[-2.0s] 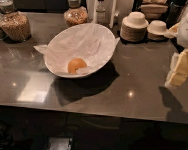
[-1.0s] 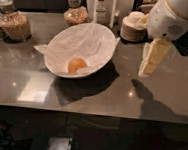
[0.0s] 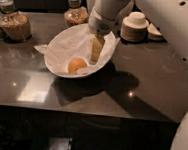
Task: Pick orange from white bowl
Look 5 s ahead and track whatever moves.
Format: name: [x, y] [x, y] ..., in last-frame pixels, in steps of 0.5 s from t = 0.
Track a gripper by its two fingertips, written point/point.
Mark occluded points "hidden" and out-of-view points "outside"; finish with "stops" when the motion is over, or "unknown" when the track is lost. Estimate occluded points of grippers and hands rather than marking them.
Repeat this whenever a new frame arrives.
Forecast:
gripper with yellow fingers: [93, 63]/[86, 32] [90, 63]/[83, 32] [83, 63]/[73, 31] [83, 67]/[72, 36] [85, 73]/[77, 45] [86, 67]/[78, 38] [85, 59]/[76, 31] [83, 58]/[75, 31] [81, 56]/[74, 32] [80, 57]/[73, 33] [78, 58]/[72, 33]

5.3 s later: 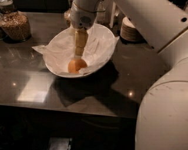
orange: [77, 67] [77, 67] [77, 67] [77, 67] [77, 67] [77, 67] [77, 67] [77, 67] [77, 67] [76, 66] [79, 61]
gripper with yellow fingers: [77, 58]/[71, 34] [78, 59]/[72, 37] [79, 63]/[74, 42] [80, 66]/[75, 46] [82, 68]/[78, 49] [82, 71]/[79, 52] [81, 72]/[78, 54] [79, 73]/[76, 55] [78, 74]/[76, 56] [77, 75]/[76, 56] [79, 72]/[79, 52]

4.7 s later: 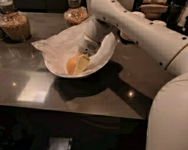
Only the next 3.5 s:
orange: [76, 66] [81, 59] [85, 52] [89, 42] [87, 37] [85, 42] [84, 43] [78, 44]
gripper with yellow fingers: [77, 75]/[76, 56] [81, 70]/[81, 49] [85, 65]/[86, 42] [88, 58]/[87, 28] [85, 58]/[83, 21] [83, 64]/[78, 24] [84, 65]/[77, 25] [78, 67]/[70, 26]

